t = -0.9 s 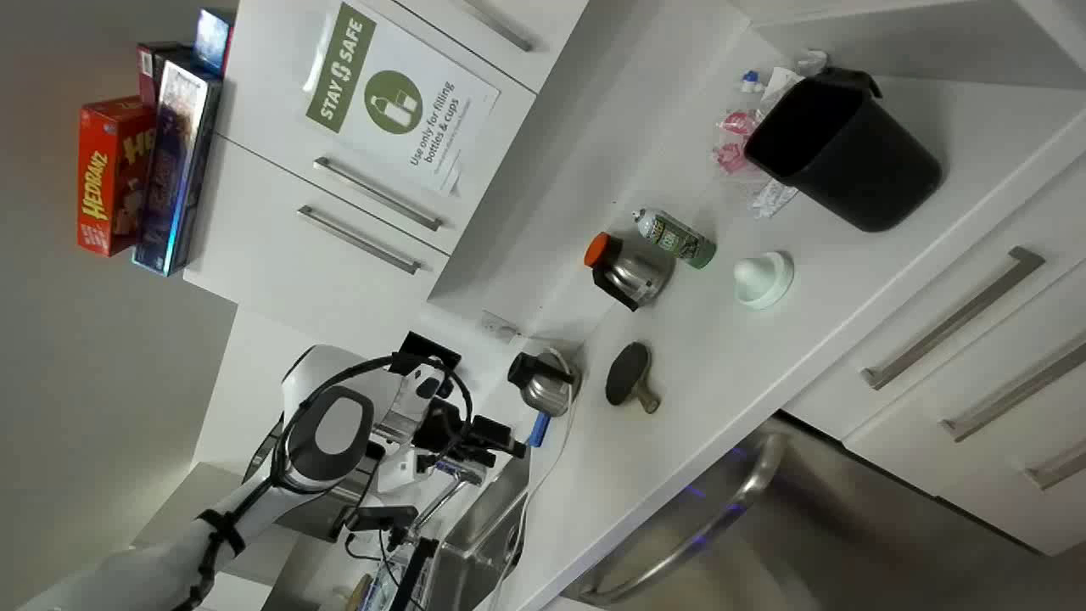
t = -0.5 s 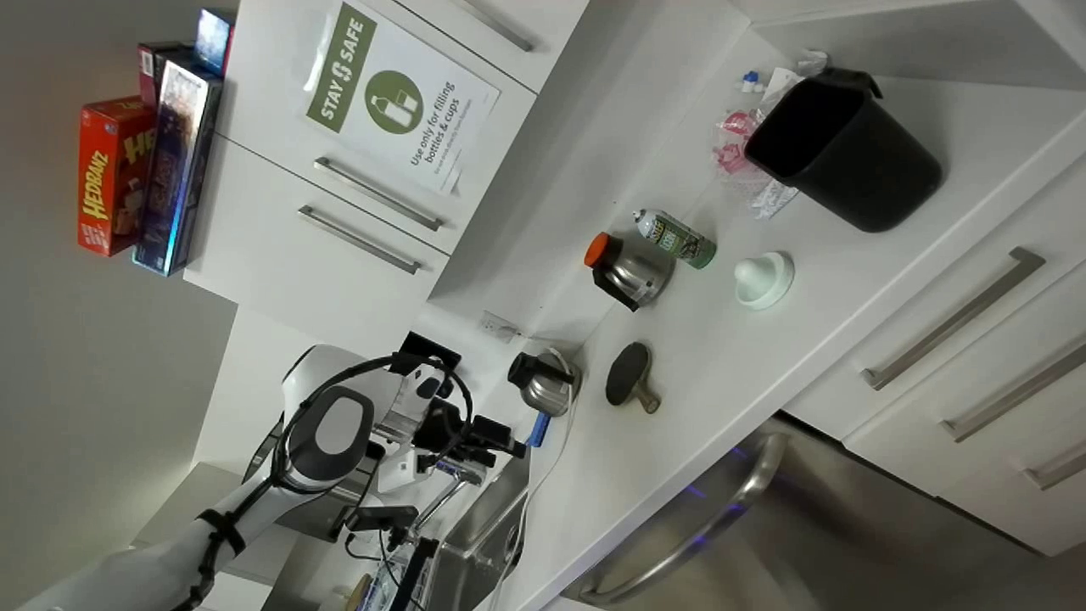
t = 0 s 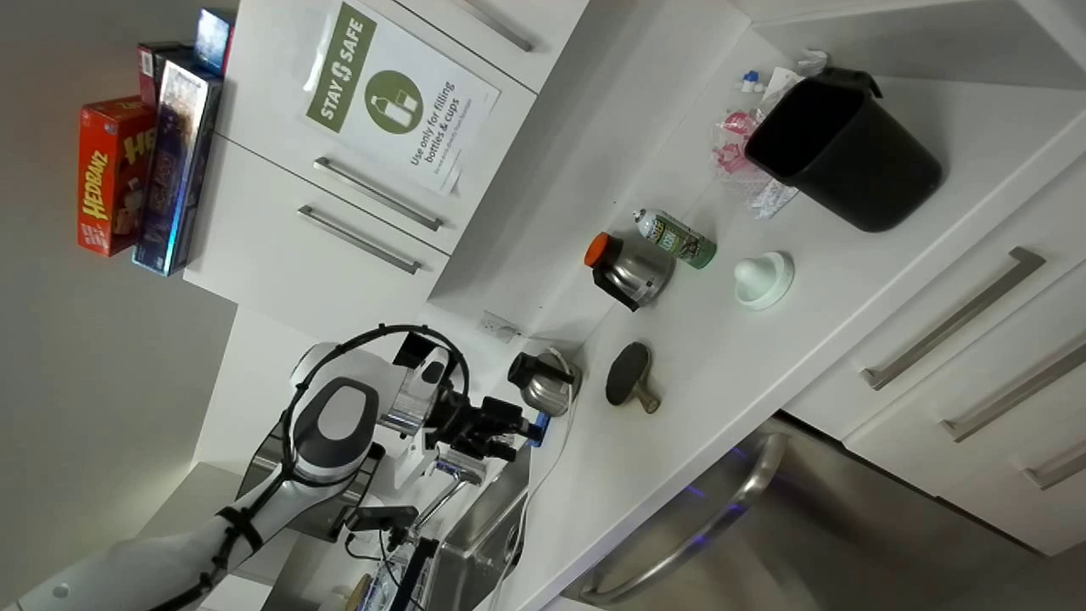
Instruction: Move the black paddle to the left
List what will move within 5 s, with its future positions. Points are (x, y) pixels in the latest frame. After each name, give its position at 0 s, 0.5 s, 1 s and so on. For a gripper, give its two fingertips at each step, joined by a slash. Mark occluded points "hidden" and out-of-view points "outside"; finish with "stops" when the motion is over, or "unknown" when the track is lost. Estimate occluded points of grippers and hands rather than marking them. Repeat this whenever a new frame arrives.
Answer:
black table tennis paddle: (631, 377) (631, 377) (631, 377) (631, 377) (631, 377) (631, 377) (634, 370) (610, 368) (591, 368) (578, 365) (583, 348)
gripper: (539, 435)/(515, 455) (572, 405)/(550, 440) (585, 382)/(564, 423) (615, 368)/(594, 408) (637, 355)/(616, 391) (661, 365)/(638, 399) (658, 373)/(647, 389) (638, 379)/(631, 390) (580, 378)/(573, 389) (570, 377)/(564, 386) (569, 374)/(564, 379)

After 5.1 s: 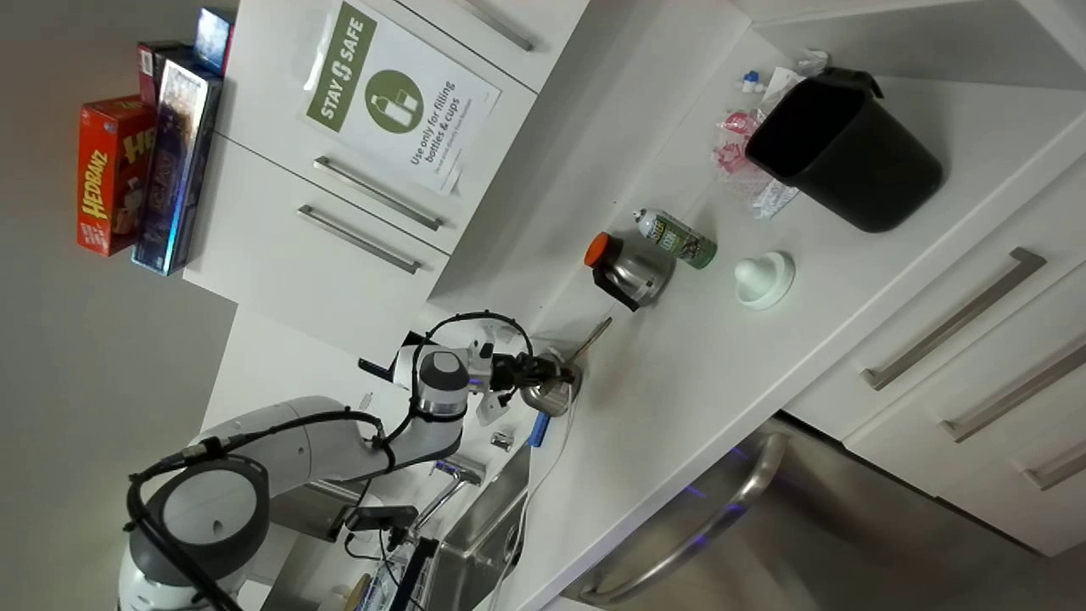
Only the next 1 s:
black table tennis paddle: (584, 346) (596, 363) (605, 374)
gripper: (568, 373)/(563, 377) (579, 394)/(574, 394) (582, 399)/(576, 399)

